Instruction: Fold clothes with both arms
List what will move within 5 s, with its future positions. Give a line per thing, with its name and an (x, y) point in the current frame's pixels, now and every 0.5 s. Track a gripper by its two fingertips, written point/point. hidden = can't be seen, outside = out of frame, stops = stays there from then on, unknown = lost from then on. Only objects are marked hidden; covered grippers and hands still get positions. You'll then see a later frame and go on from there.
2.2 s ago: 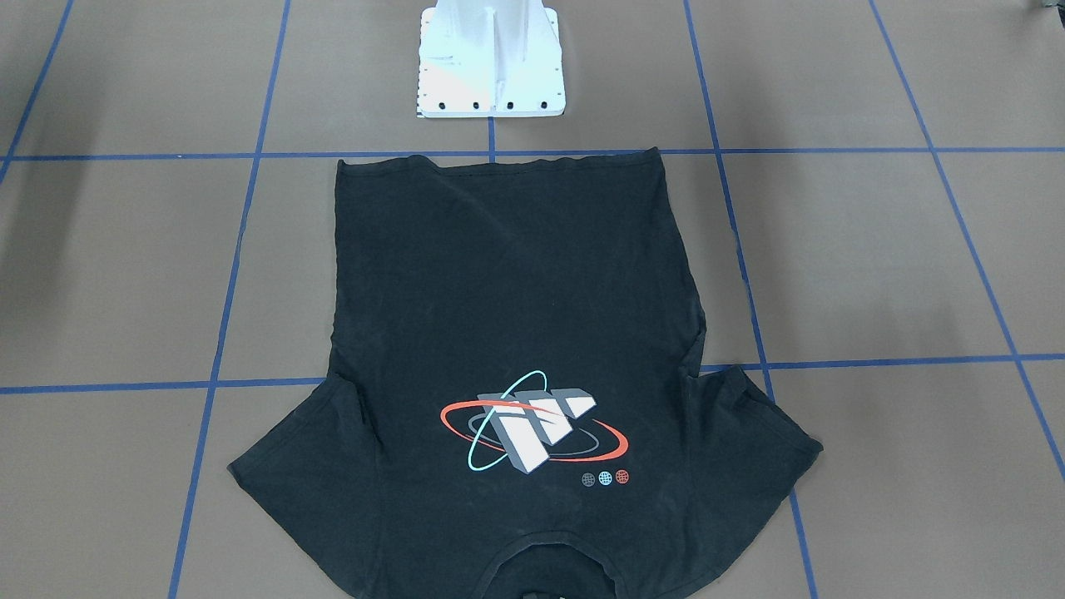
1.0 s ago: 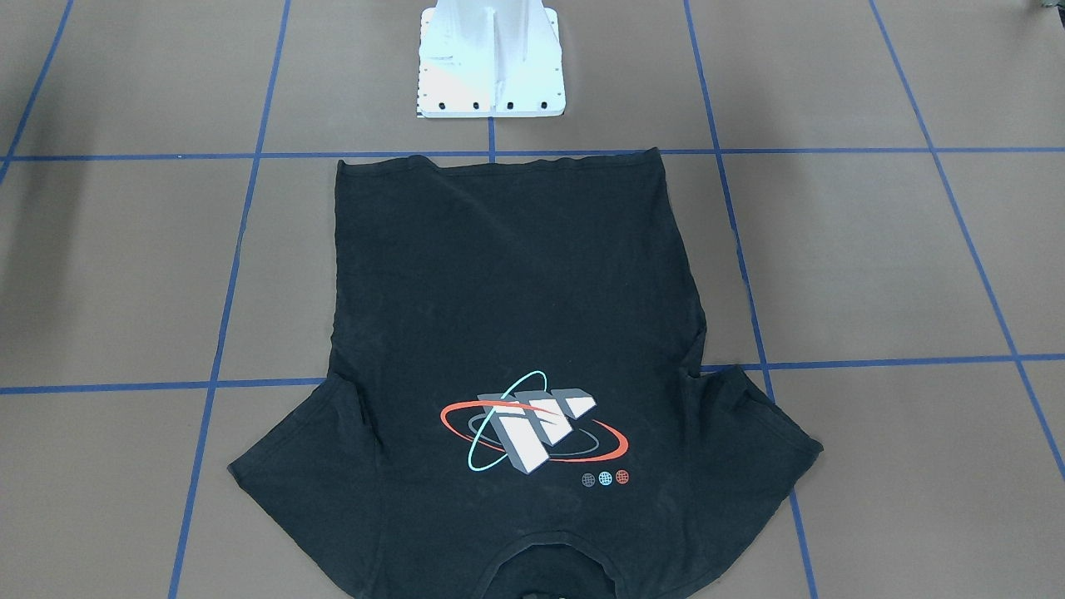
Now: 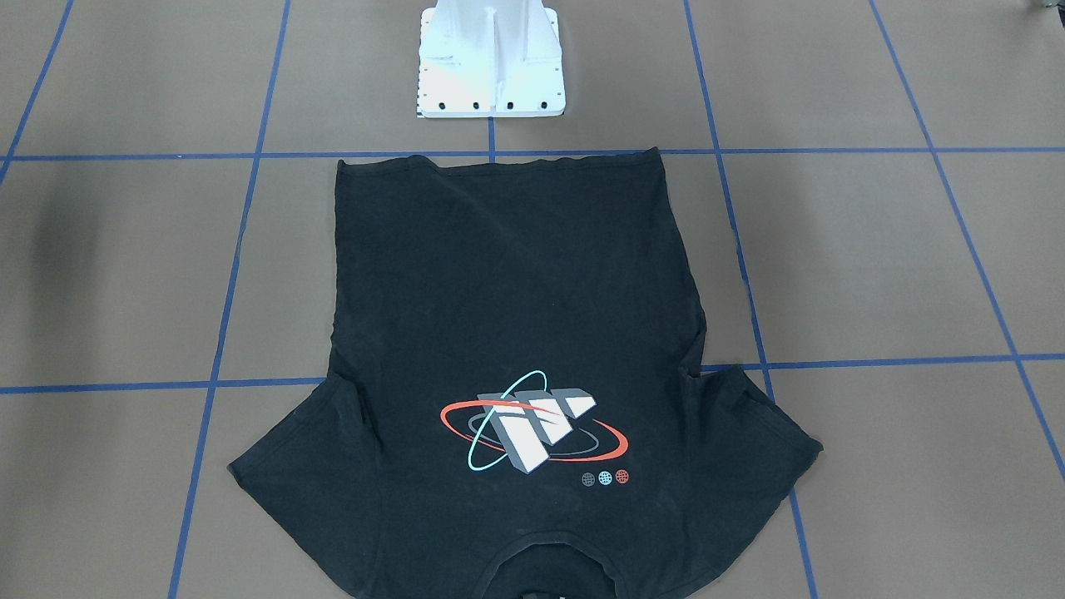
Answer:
robot's left gripper: outside outside/(1037, 320) (1063, 390)/(990, 351) (1049, 391)/(977, 352) stops
robot's right gripper: outside outside (134, 443)/(61, 457) (221, 464)/(156, 474) (253, 465)/(200, 471) (257, 465)/(217, 470) (249, 468)/(230, 470) (241, 473)/(241, 473) (275, 488)/(274, 488) (346, 487)/(346, 487) (410, 475)/(409, 475)

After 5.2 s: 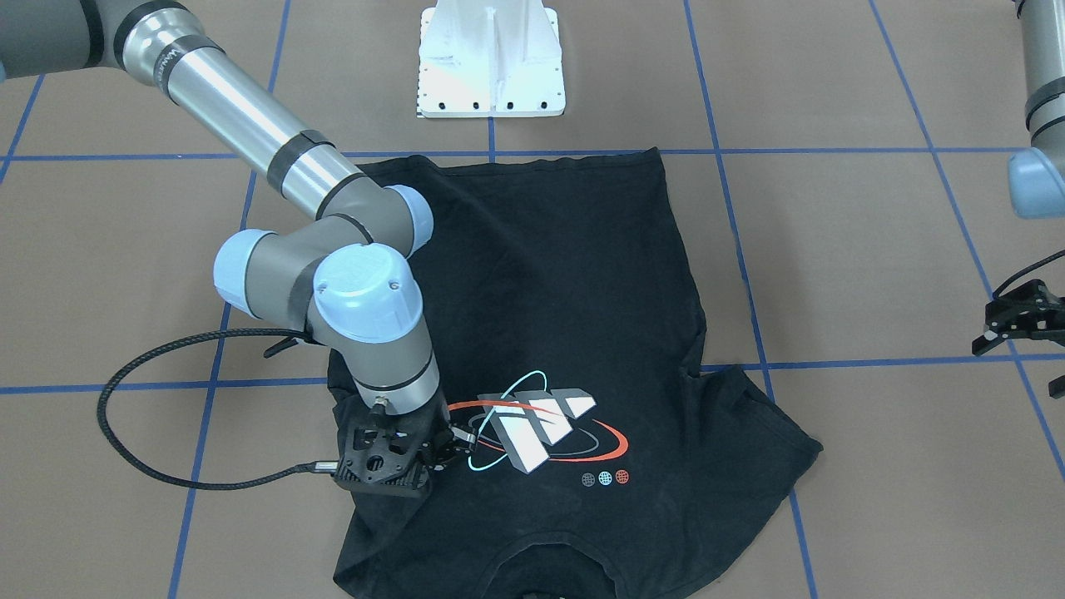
robot's left gripper: (1047, 391)/(976, 352) (1047, 391)/(976, 352) (1047, 391)/(976, 352) (1015, 395)/(945, 355) (935, 432)/(868, 407) (893, 473)/(828, 454) (853, 468)/(793, 451) (841, 466)/(799, 455) (835, 463)/(801, 454) (818, 460)/(814, 458) (802, 456)/(801, 456)
robot's right gripper: (433, 473)/(432, 473) (453, 469)/(452, 469) (475, 464)/(449, 462) (490, 459)/(419, 455) (405, 429)/(330, 433) (256, 400)/(178, 412) (197, 391)/(116, 406) stops

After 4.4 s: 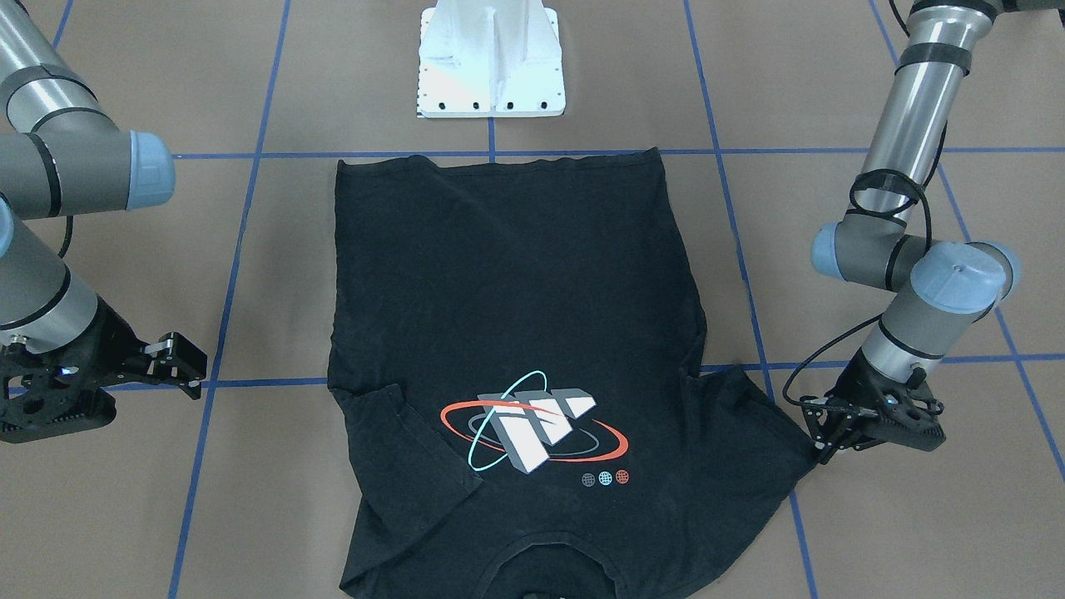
robot's left gripper: (820, 460)/(812, 458) (807, 458)/(806, 457) (752, 464)/(751, 464) (636, 458)/(636, 458) (595, 462)/(594, 463) (600, 459)/(571, 460) (639, 397)/(583, 389) (687, 306)/(637, 292) (685, 202)/(638, 189) (675, 156)/(630, 148) (675, 157)/(635, 153)
robot's right gripper: (197, 392)/(117, 408) (198, 393)/(118, 408) (197, 393)/(118, 409) (198, 393)/(119, 409) (200, 394)/(120, 409) (202, 392)/(123, 407) (213, 361)/(138, 370) (243, 257)/(177, 262) (277, 183)/(217, 186) (286, 157)/(230, 158) (286, 155)/(230, 156)

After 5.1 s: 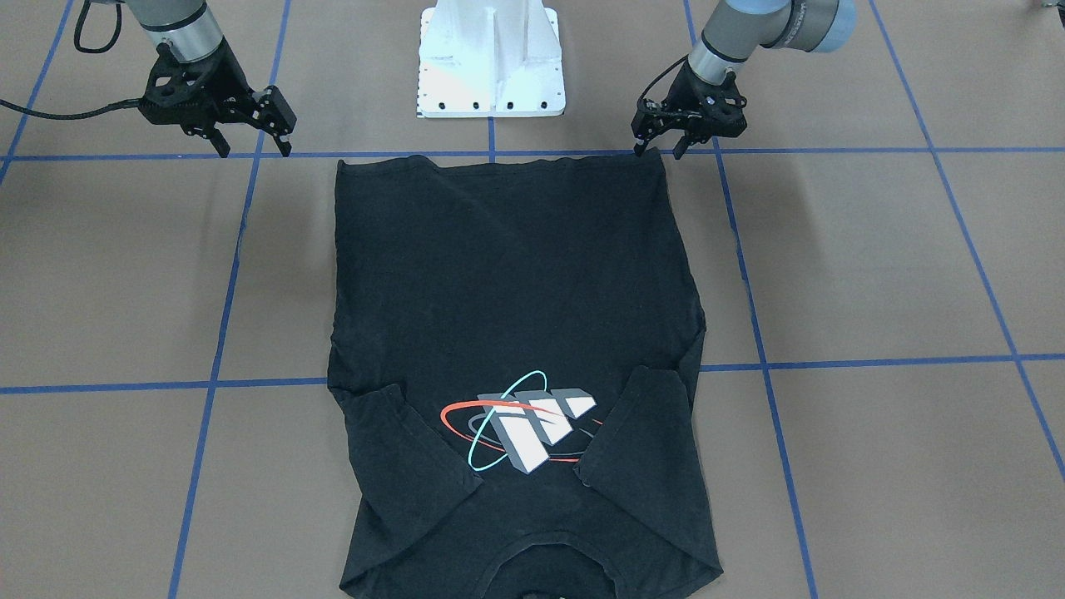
robot's left gripper: (674, 159)/(636, 155) (661, 161)/(639, 159) (654, 160)/(642, 159) (651, 159)/(649, 159) stops
robot's right gripper: (286, 155)/(230, 156) (286, 155)/(230, 157) (286, 155)/(230, 156) (287, 155)/(231, 156) (292, 154)/(237, 155) (316, 163)/(264, 165) (331, 165)/(279, 166) (355, 168)/(308, 168) (352, 169)/(322, 169) (345, 168)/(333, 169) (342, 168)/(337, 168)

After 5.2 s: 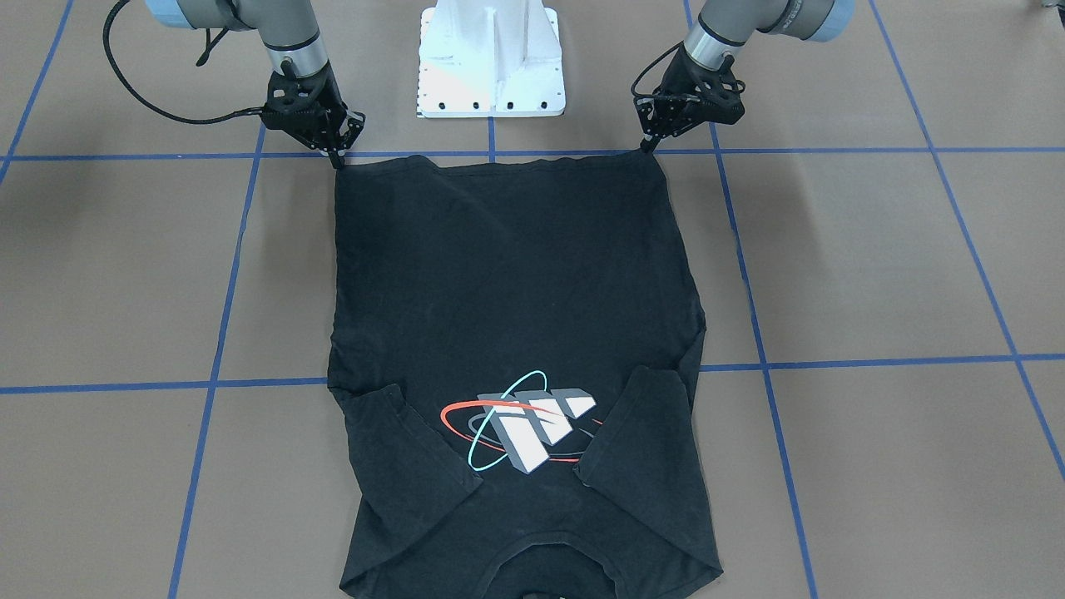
black printed T-shirt: (521, 386) (516, 337) (511, 289) (506, 240) (504, 231) (503, 242) (505, 265) (506, 289) (508, 317) (508, 324) (508, 330)
robot's left gripper: (644, 153)/(643, 153) (645, 135)/(644, 134) (647, 65)/(647, 65) (647, 3)/(647, 3) outside (665, 24)/(664, 24) (662, 78)/(661, 77) (689, 157)/(689, 157) (714, 217)/(714, 216) (713, 271)/(712, 271) (712, 333)/(711, 333)
robot's right gripper: (340, 167)/(340, 167) (345, 143)/(344, 143) (332, 62)/(331, 62) (328, 16)/(327, 16) (303, 17)/(302, 17) (282, 43)/(281, 43) (293, 97)/(292, 97) (283, 131)/(283, 131) (287, 198)/(286, 198) (291, 275)/(291, 275) (304, 332)/(303, 332)

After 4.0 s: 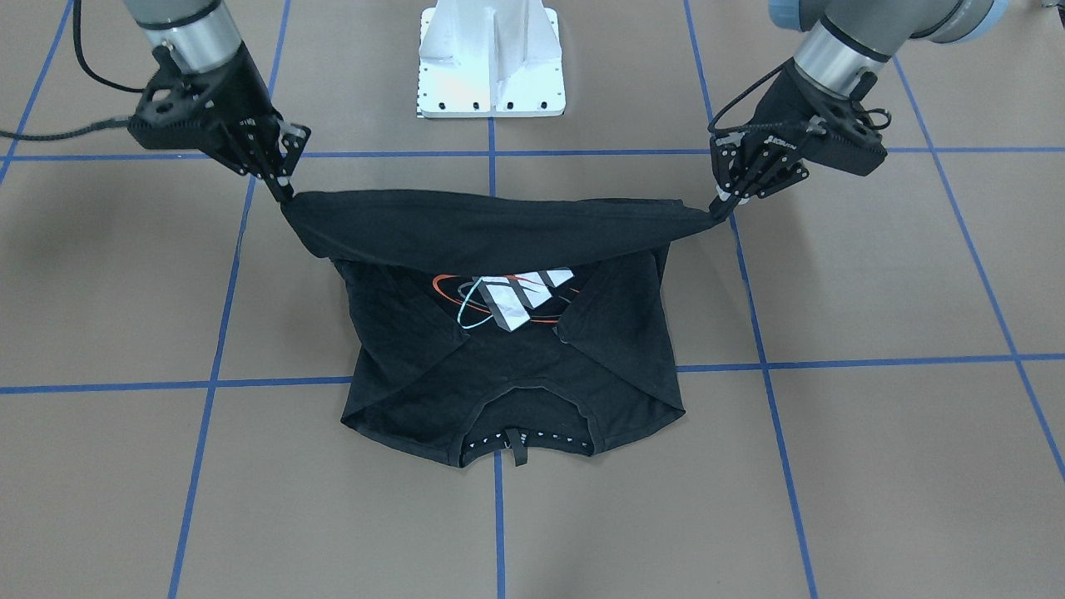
black printed T-shirt: (508, 318) (508, 324) (508, 330) (508, 336) stops
robot's left gripper: (714, 217)/(714, 217) (713, 271)/(712, 271) (712, 334)/(711, 334) (711, 374)/(710, 374) (707, 387)/(707, 387) (713, 402)/(712, 402) (742, 411)/(707, 407) (762, 371)/(703, 358) (759, 284)/(706, 265) (708, 236)/(664, 221) (692, 236)/(659, 225)
robot's right gripper: (287, 199)/(287, 199) (291, 276)/(291, 276) (304, 333)/(303, 333) (293, 381)/(292, 381) (287, 407)/(286, 407) (280, 413)/(279, 413) (291, 420)/(253, 418) (314, 401)/(242, 402) (291, 366)/(220, 371) (285, 360)/(214, 365) (284, 361)/(213, 366)

